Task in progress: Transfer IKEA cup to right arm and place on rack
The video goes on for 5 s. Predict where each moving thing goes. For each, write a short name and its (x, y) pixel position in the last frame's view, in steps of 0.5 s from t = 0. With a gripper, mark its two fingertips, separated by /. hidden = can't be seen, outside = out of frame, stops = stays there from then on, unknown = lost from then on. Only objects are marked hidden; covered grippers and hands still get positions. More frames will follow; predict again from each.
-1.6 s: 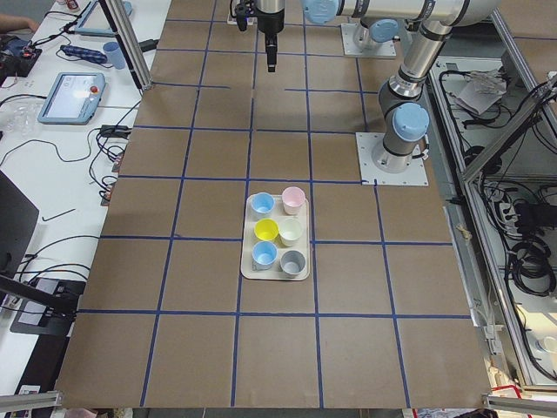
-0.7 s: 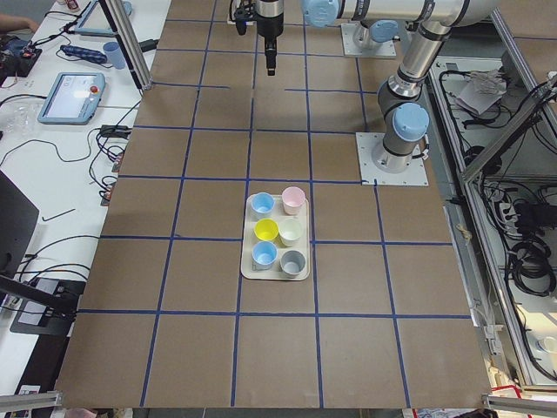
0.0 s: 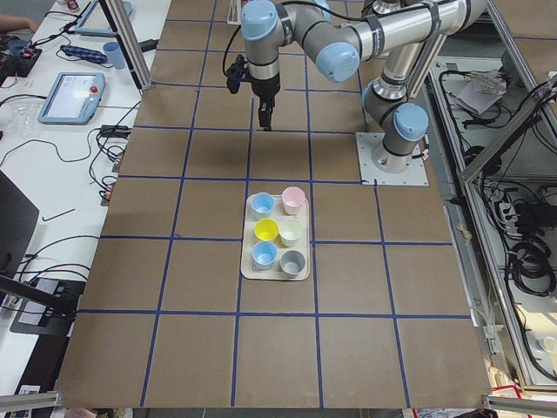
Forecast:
light blue cup: (263, 206) (263, 206) (263, 206) (263, 206) (263, 206) (263, 206) (263, 205) (262, 194) (255, 141) (249, 89) (250, 40)
robot's left gripper: (268, 131)/(271, 109) (258, 185)/(266, 162) (252, 218)/(263, 195) (251, 226)/(261, 205) (252, 227)/(262, 207) (254, 225)/(261, 210) (257, 219)/(260, 212) (259, 212)/(259, 212) (242, 169)/(243, 168) (239, 102)/(240, 101) (249, 53)/(250, 53)

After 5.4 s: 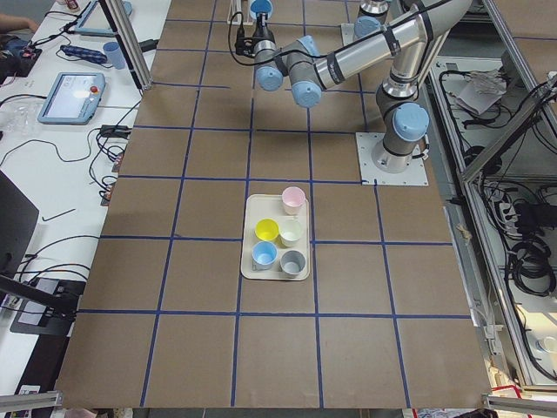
robot's left gripper: (259, 16)/(259, 15) outside outside outside outside outside outside outside outside outside outside

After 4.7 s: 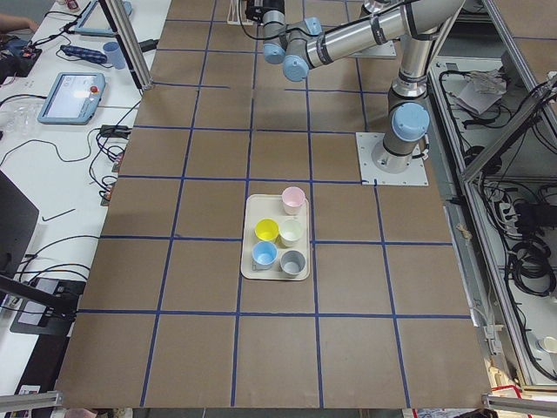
robot's left gripper: outside outside (265, 26)/(266, 9) (259, 69)/(261, 49) (251, 90)/(256, 69) (259, 84)/(264, 67) (263, 74)/(266, 57) (261, 77)/(263, 59) (263, 78)/(265, 59) (262, 73)/(265, 55) (260, 72)/(263, 54)

